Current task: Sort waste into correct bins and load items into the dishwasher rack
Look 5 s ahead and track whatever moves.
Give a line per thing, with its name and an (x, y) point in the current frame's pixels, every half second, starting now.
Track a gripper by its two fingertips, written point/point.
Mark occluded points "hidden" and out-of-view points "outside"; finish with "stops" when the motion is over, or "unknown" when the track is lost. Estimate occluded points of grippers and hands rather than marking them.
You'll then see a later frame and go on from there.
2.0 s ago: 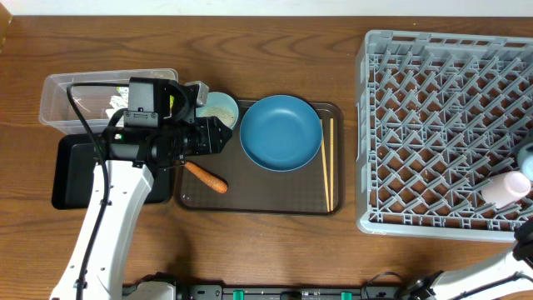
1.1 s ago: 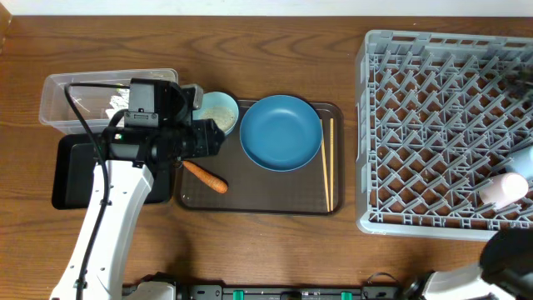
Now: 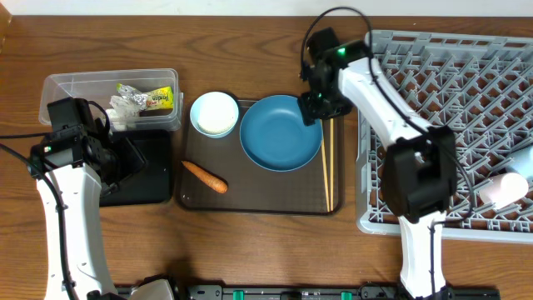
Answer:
blue plate: (281, 133) (281, 132) (335, 66) hidden hidden hidden (530, 74) (531, 75) (531, 77) (526, 73) hidden
robot's right gripper: (307, 124)/(326, 118) (317, 127)/(317, 127) (382, 49)/(382, 49) (513, 34)/(513, 34) outside outside outside outside outside (495, 88)/outside (531, 77)/outside

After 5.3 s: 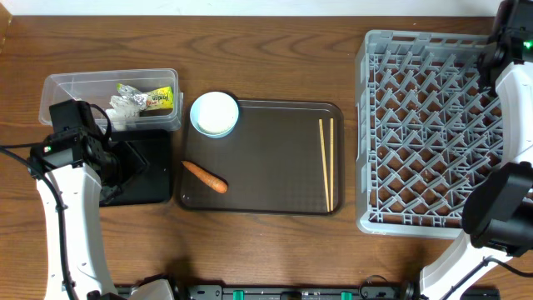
robot's left gripper: (122, 186)/(144, 167) (121, 186)/(144, 167) (121, 185)/(143, 167) (121, 185)/(143, 166) (121, 185)/(143, 166) (120, 184)/(144, 164) (120, 184)/(144, 164) (138, 146)/(165, 132) (199, 99)/(228, 98) (229, 113)/(256, 115) (235, 120)/(248, 121)
robot's right gripper: outside outside outside (528, 98)/outside (507, 71)/outside (388, 56)/(432, 51) (269, 73)/(300, 59) (279, 88)/(314, 75) (344, 82)/(386, 76) (349, 86)/(392, 81) (350, 87)/(392, 82)

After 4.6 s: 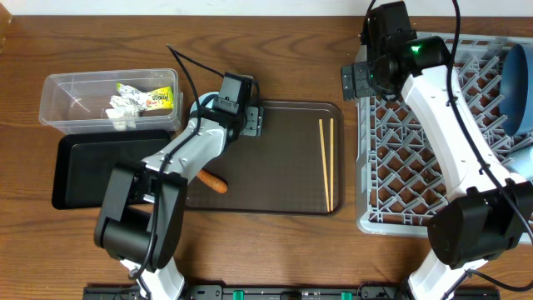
small light blue bowl: (214, 114) (217, 118) (218, 133) (217, 137) (208, 145) (160, 151) (141, 152) (123, 153) (117, 147) stops
white rice: (216, 116) hidden hidden hidden hidden (160, 152) (140, 160) (121, 168) (116, 175) stops
robot's left gripper: (230, 115)/(255, 117) (236, 123)/(245, 124) (239, 142)/(242, 143) (239, 141)/(240, 141) (228, 146)/(229, 146) (182, 143)/(183, 143) (138, 141)/(139, 140) (123, 139)/(123, 138) (112, 131)/(111, 130) stops

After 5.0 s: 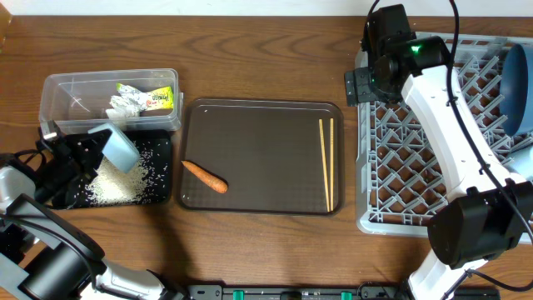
small light blue bowl: (117, 148) (117, 152) (118, 156) (151, 152) (216, 140) (263, 152) stops
robot's left gripper: (110, 133)/(110, 133) (107, 136)/(107, 136) (112, 142)/(112, 141) (156, 139)/(156, 138) (237, 138)/(238, 138) (284, 153)/(286, 154) (243, 144)/(265, 145) (134, 157)/(157, 142) (128, 161)/(150, 145) stops
robot's right gripper: (353, 94)/(393, 88) (354, 95)/(394, 90) (355, 101)/(395, 95) (356, 106)/(397, 100) (353, 105)/(397, 99) (344, 107)/(387, 102) (330, 108)/(370, 103) (274, 125)/(305, 114) (285, 150)/(292, 148) (288, 146)/(289, 146) (289, 146)/(289, 146)

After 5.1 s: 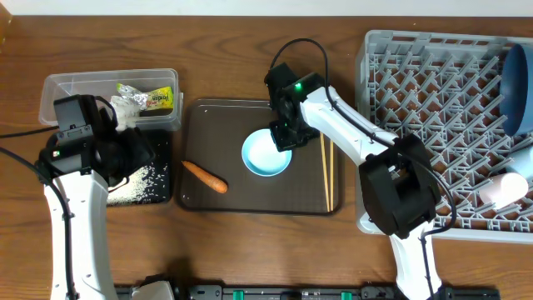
small light blue bowl: (266, 152) (328, 89) (458, 68) (465, 79) (443, 81) (421, 92) hidden hidden (407, 97) stops
robot's right gripper: (289, 146)/(289, 146) (368, 78)/(368, 78) (474, 73)/(474, 73) (472, 86)/(472, 86) (450, 84)/(450, 84) (423, 108)/(433, 105) (398, 116)/(438, 108) (338, 96)/(376, 92) (300, 134)/(329, 130) (302, 152)/(331, 149) (300, 165)/(327, 163)

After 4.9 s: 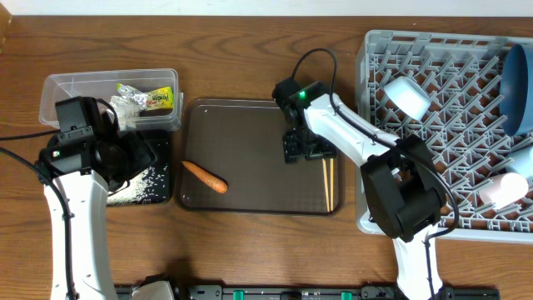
blue plate: (521, 90) (521, 90) (521, 90) (521, 90) (521, 90) (521, 90) (499, 93) (477, 97) (474, 101) stops
wooden chopstick: (325, 165) (324, 165) (315, 165) (310, 165) (331, 146) (370, 152) hidden hidden hidden hidden hidden
robot's right gripper: (297, 162)/(325, 159) (301, 166)/(328, 163) (301, 165)/(318, 164) (310, 164)/(310, 164) (328, 147)/(328, 147) (379, 141)/(379, 141) (371, 157)/(389, 157) (360, 125)/(380, 125) (315, 147)/(333, 143) (319, 165)/(335, 163) (328, 164)/(328, 164)

